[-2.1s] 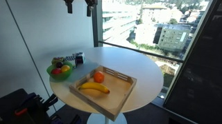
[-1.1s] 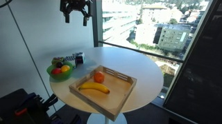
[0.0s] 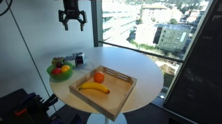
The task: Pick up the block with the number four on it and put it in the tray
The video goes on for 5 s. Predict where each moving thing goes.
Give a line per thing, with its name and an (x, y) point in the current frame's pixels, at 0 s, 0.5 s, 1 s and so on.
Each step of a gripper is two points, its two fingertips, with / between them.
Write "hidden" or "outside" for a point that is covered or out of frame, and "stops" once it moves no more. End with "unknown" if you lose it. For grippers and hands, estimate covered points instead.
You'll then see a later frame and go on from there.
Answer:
gripper: (82, 31)/(68, 31) (83, 33)/(69, 32) (83, 33)/(69, 33) (81, 39)/(68, 39) (79, 45)/(66, 45) (76, 48)/(64, 49) (75, 53)/(63, 53) (75, 53)/(63, 53) (74, 55)/(62, 55) (75, 56)/(63, 56) (76, 57)/(64, 57)

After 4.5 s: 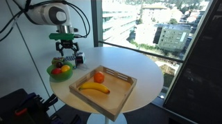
black and white patterned soft block: (70, 62) (70, 62) (70, 62) (70, 62) (70, 62) (71, 62) (72, 61) (73, 61) (75, 59) (77, 56) (78, 54)
gripper: (75, 56)/(63, 56) (76, 57)/(64, 57) (75, 57)/(64, 57) (75, 59)/(63, 59) (76, 58)/(65, 59) (75, 59)/(67, 60) (73, 60)/(71, 60) (74, 59)/(72, 59) (76, 56)/(74, 56) (78, 53)/(76, 53) (79, 51)/(77, 51)

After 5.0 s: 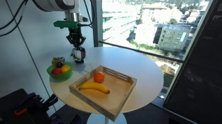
black and white patterned soft block: (78, 54) (78, 53) (77, 51) (77, 51) (77, 50) (80, 49) (85, 50) (92, 54) (100, 57) (107, 59) (109, 64)
gripper: (79, 51)/(77, 51) (77, 49)/(76, 49) (77, 47)/(75, 47) (76, 47)/(75, 47) (76, 47)/(75, 47) (79, 45)/(78, 45) (85, 46)/(83, 45) (92, 50)/(90, 49) (100, 53)/(99, 52) (106, 55)/(105, 54) (109, 60)/(108, 60)

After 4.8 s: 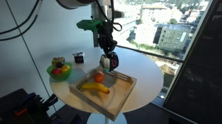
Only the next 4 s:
black and white patterned soft block: (109, 62) (109, 68) (110, 73) (112, 77) stops
gripper: (109, 58)/(107, 57) (108, 65)/(107, 64) (111, 67)/(105, 63) (112, 60)/(102, 55) (103, 51)/(93, 47) (95, 44)/(84, 40) (88, 33)/(76, 30) (84, 25)/(72, 23) (83, 20)/(71, 18)

